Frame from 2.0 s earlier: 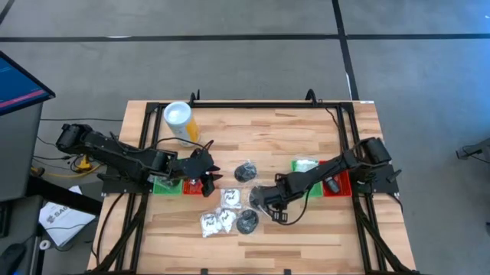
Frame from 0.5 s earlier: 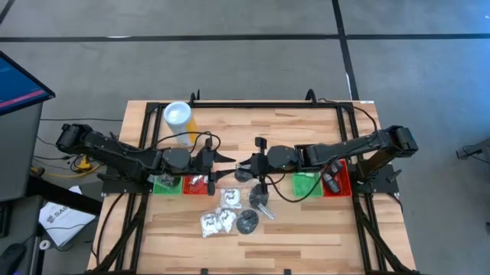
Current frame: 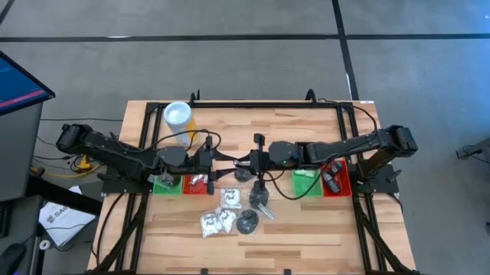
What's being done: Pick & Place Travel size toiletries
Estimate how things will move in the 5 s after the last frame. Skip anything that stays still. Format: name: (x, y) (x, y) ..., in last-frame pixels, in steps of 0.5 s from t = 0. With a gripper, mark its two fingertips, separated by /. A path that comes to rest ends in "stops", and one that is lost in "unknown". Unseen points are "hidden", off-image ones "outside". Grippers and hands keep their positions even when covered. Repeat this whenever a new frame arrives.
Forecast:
small silver tube: (243, 163) (243, 164) (240, 165) (236, 166) (224, 168) (208, 172) (202, 174) (201, 175) (199, 176) stops
robot's left gripper: (237, 160)/(238, 169) (243, 162)/(243, 169) (243, 164)/(243, 167) (241, 165)/(241, 167) (224, 164)/(224, 166) (210, 167)/(210, 169) (202, 167)/(204, 168) (200, 169)/(202, 172) (204, 166)/(209, 172) (214, 164)/(217, 170) (215, 164)/(218, 170)
robot's right gripper: (235, 165)/(235, 162) (236, 165)/(236, 163) (236, 165)/(236, 162) (238, 165)/(238, 160) (248, 164)/(249, 159) (249, 173)/(249, 168) (248, 175)/(248, 170) (248, 175)/(249, 170) (253, 176)/(253, 171) (251, 179)/(251, 174) (251, 179)/(251, 175)

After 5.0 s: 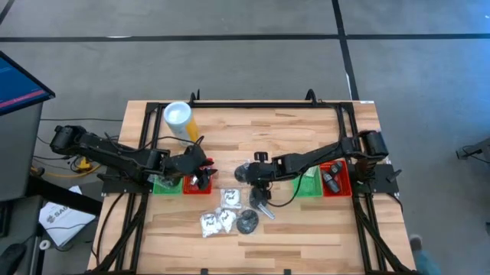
black disc in plastic wrap: (245, 173) (245, 172) (245, 172) (246, 171) (246, 170) (240, 167) (236, 162) (233, 161) (231, 160) (231, 160) (227, 159)
robot's left gripper: (215, 164)/(218, 170) (215, 163)/(219, 170) (216, 163)/(219, 170) (216, 163)/(219, 170) (216, 163)/(219, 170) (216, 163)/(219, 170) (223, 159)/(224, 168) (226, 158)/(227, 167) (229, 157)/(230, 166) (229, 161)/(230, 162) (225, 158)/(226, 159)
robot's right gripper: (251, 179)/(251, 175) (251, 180)/(250, 176) (251, 179)/(251, 175) (252, 179)/(252, 175) (252, 176)/(252, 176) (246, 168)/(246, 168) (244, 162)/(244, 162) (240, 161)/(240, 161) (239, 161)/(239, 161) (239, 161)/(239, 161) (241, 160)/(241, 158)

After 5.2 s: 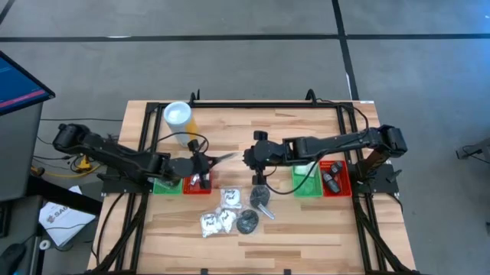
black disc in plastic wrap: (224, 158) (207, 156) (195, 160) (183, 166) (174, 174) (170, 177) stops
robot's left gripper: (220, 159)/(220, 160) (204, 158)/(205, 159) (193, 162)/(193, 163) (180, 167)/(181, 168) (172, 175)/(173, 176) (166, 175)/(167, 176) (165, 175)/(169, 177) (164, 173)/(171, 177) (182, 169)/(186, 175) (196, 161)/(199, 168) (196, 161)/(199, 167)
robot's right gripper: (243, 160)/(243, 157) (245, 160)/(245, 157) (246, 162)/(246, 159) (246, 163)/(246, 160) (246, 163)/(246, 160) (246, 163)/(246, 160) (246, 163)/(246, 160) (246, 163)/(246, 160) (248, 171)/(248, 168) (258, 187)/(257, 185) (264, 206)/(264, 203)

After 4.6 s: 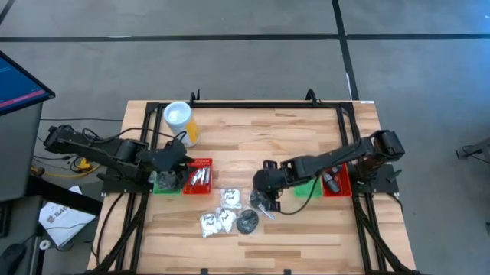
black disc in plastic wrap: (260, 197) (260, 197) (260, 197) (260, 197) (254, 189) stops
robot's right gripper: (259, 192)/(259, 189) (265, 209)/(265, 207) (268, 219)/(269, 215) (266, 217)/(268, 210) (265, 218)/(266, 211) (261, 209)/(264, 203) (257, 206)/(260, 199) (256, 206)/(259, 200) (257, 205)/(259, 200) (260, 204)/(260, 203) (262, 204)/(262, 203)

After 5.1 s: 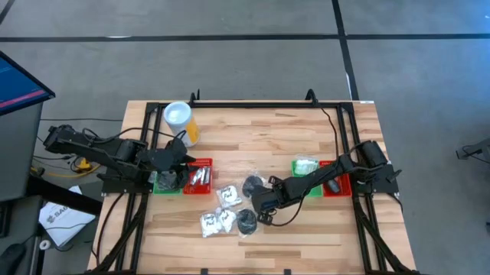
small silver tube: hidden hidden hidden (236, 176) (235, 166) (236, 162) (236, 158) (234, 156) stops
robot's left gripper: (197, 160)/(200, 167) (197, 160)/(200, 167) (198, 160)/(201, 167) (198, 160)/(201, 167) (198, 159)/(201, 166) (201, 157)/(204, 164) (208, 153)/(210, 161) (220, 153)/(222, 162) (227, 152)/(228, 162) (231, 152)/(233, 160) (232, 155)/(232, 158)
robot's right gripper: (261, 204)/(262, 202) (254, 199)/(254, 197) (247, 190)/(247, 189) (240, 179)/(240, 177) (240, 169)/(240, 167) (239, 164)/(240, 162) (239, 160)/(239, 158) (237, 158)/(237, 156) stops

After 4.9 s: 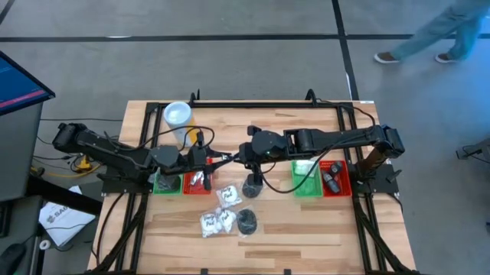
small silver tube: (232, 157) (227, 157) (223, 156) (217, 157) (208, 161) (199, 166) (194, 172) (194, 174) stops
robot's left gripper: (232, 155)/(232, 158) (232, 155)/(232, 158) (229, 156)/(230, 159) (216, 154)/(217, 157) (209, 159)/(209, 161) (202, 165)/(203, 168) (197, 170)/(198, 172) (194, 172)/(195, 175) (195, 173)/(196, 176) (195, 172)/(197, 175) (194, 167)/(198, 175)

